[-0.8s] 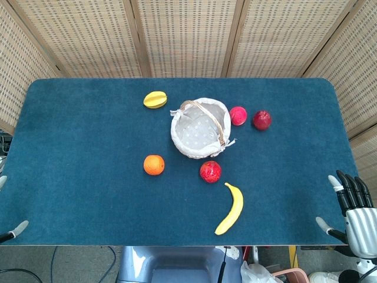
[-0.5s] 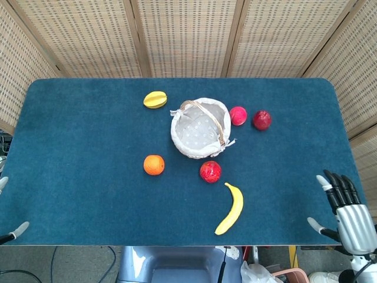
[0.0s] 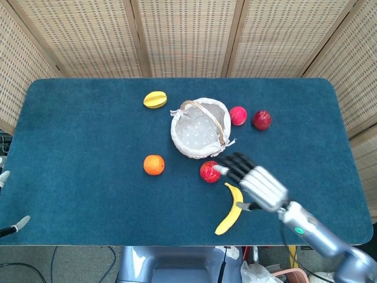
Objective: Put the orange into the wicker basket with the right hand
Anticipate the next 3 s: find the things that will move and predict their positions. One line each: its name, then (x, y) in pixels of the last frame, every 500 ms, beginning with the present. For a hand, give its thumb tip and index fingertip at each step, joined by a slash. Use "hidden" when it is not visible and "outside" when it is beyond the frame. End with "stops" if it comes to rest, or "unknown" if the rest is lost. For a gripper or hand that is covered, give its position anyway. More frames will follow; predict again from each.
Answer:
orange: (154, 165) (154, 165) hidden hidden (167, 141) (193, 125) (191, 130)
left robot hand: (29, 217)/(9, 172) (23, 207)/(5, 157) (19, 204)/(5, 157) (21, 204)/(5, 157) (24, 205)/(6, 160) (28, 207)/(8, 163) (29, 207)/(9, 163)
right robot hand: (237, 204)/(214, 167) (155, 195)/(122, 169) (151, 186)/(125, 159) (153, 173)/(132, 150) (171, 153)/(155, 131) (198, 137)/(181, 109) (199, 140)/(177, 107)

